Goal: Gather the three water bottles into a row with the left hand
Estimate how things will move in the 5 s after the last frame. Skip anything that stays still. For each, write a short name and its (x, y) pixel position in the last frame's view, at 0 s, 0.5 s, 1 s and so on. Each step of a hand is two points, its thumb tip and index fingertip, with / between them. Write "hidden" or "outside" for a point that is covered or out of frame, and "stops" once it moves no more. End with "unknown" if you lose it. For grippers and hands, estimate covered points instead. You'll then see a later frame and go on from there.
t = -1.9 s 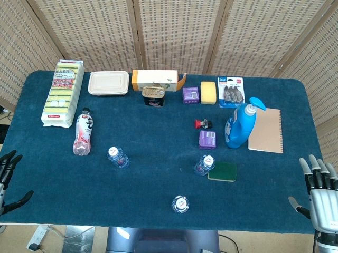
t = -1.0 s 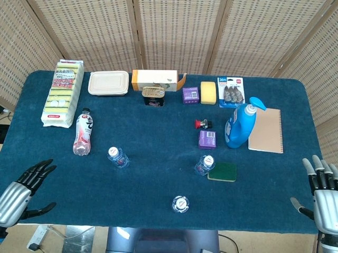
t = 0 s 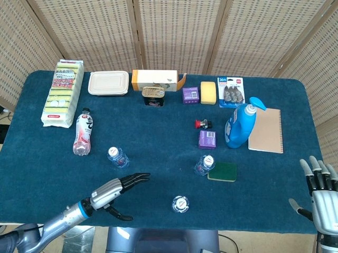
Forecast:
clear water bottle with white cap: (181, 204) (181, 204) (182, 203) (181, 200) (171, 184) (166, 164) (175, 163) (178, 164) stops
left hand: (133, 219)/(149, 179) (155, 220)/(175, 182) (170, 213)/(184, 191) (176, 208)/(186, 191) (168, 191)/(174, 174) (164, 172)/(168, 155) (174, 170)/(177, 154) (176, 171)/(179, 155) (175, 172)/(181, 143) (174, 174)/(180, 137) (139, 163)/(140, 118)

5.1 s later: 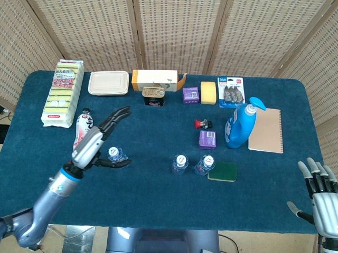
clear water bottle with white cap: (118, 158) (118, 158) (118, 158) (118, 158) (119, 158) (127, 160) (145, 163) (151, 164) stops
left hand: (131, 161)/(130, 113) (97, 159)/(96, 111) (103, 165)/(99, 125) (118, 170)/(116, 133) (127, 167)/(128, 143) (135, 168)/(135, 152) (154, 171)/(154, 156) (158, 172)/(160, 157) (160, 173)/(165, 151) (160, 173)/(165, 148) (155, 172)/(159, 139)

